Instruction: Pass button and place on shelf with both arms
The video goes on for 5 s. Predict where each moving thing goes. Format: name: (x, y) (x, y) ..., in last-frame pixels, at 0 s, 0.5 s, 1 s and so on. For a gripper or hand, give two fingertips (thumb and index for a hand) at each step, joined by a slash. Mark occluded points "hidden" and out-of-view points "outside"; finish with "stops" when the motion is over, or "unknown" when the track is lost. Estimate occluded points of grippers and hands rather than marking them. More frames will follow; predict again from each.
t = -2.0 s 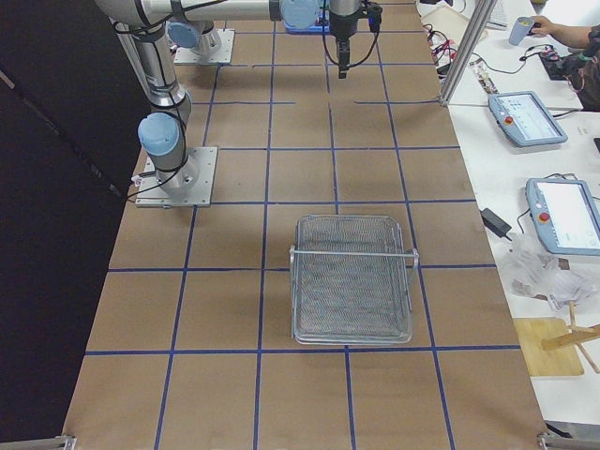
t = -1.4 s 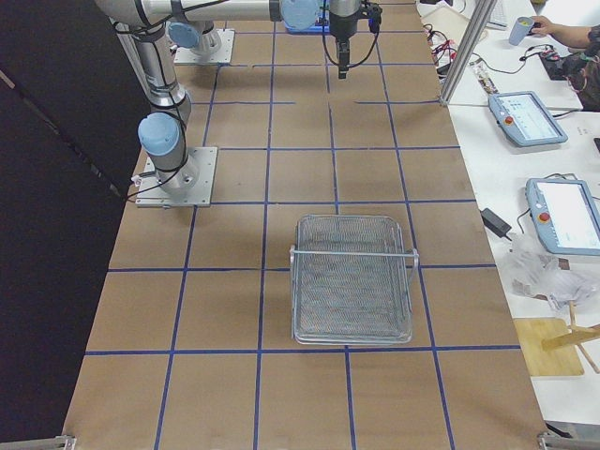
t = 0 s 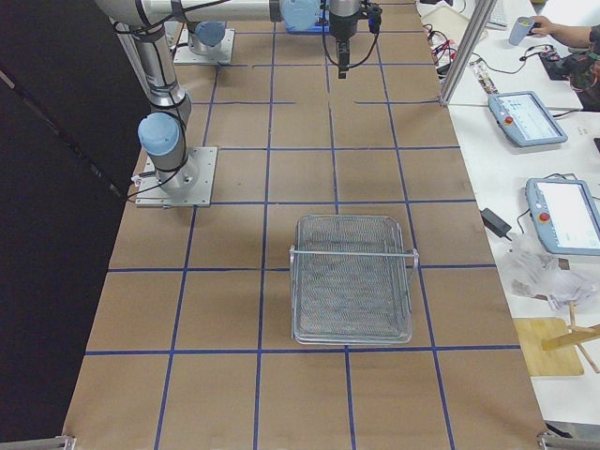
robot's left gripper: outside/(321, 8) (319, 0)/(321, 12) (318, 10)/(320, 21) (318, 14)/(319, 25) (316, 16)/(317, 25) (315, 16)/(316, 25) (316, 15)/(317, 24) (315, 18)/(317, 25) (315, 20)/(315, 25) (322, 8)/(322, 13) outside

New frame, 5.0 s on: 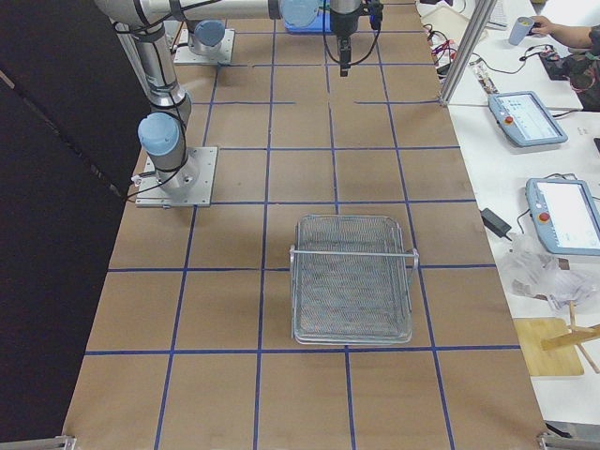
robot's left gripper: outside outside (348, 2)/(338, 4) (341, 25)/(330, 27) (336, 34)/(325, 35) stops
robot's right gripper: (342, 56)/(344, 75) (346, 56)/(348, 76) (348, 50)/(350, 71) (345, 59)/(346, 80) (345, 56)/(339, 77) (351, 41)/(339, 60) (355, 31)/(334, 45) (345, 32)/(322, 40) (342, 30)/(319, 36) stops

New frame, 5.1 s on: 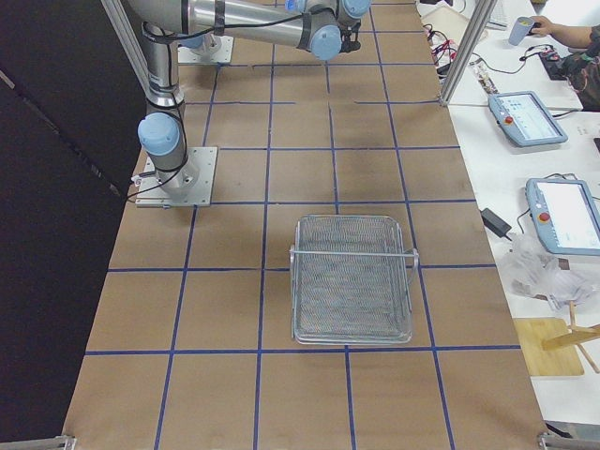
red push button: hidden hidden hidden hidden hidden hidden (333, 109) (337, 158) (340, 205) (344, 238) (353, 235)
robot's left gripper: (333, 36)/(322, 36) (333, 36)/(322, 36) (336, 35)/(325, 36) (346, 30)/(322, 35) (348, 27)/(324, 31) (351, 16)/(328, 19) (347, 3)/(325, 5) (342, 3)/(323, 6) outside/(323, 3) outside outside
robot's right gripper: (344, 31)/(321, 35) (337, 28)/(325, 30) (336, 27)/(326, 29) (336, 26)/(326, 29) (341, 34)/(331, 38) (341, 62)/(332, 69) (338, 101)/(332, 110) (337, 145)/(336, 156) (342, 198)/(343, 210) (341, 231)/(343, 243) (342, 224)/(344, 247)

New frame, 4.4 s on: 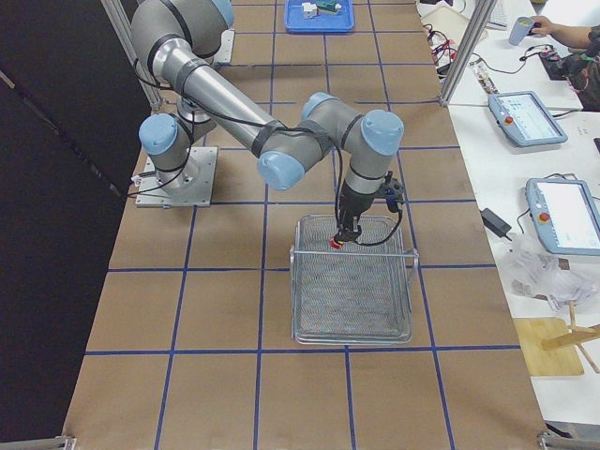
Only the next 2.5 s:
red push button: (342, 239) (351, 235) (358, 233) stops
person's hand: (532, 24)/(530, 32) (533, 22)/(529, 21) (534, 21)/(528, 14) outside outside outside
robot's right gripper: (341, 229)/(343, 242) (342, 227)/(344, 247) (331, 190)/(334, 218) (328, 117)/(334, 141) (324, 64)/(325, 85) (326, 56)/(327, 75)

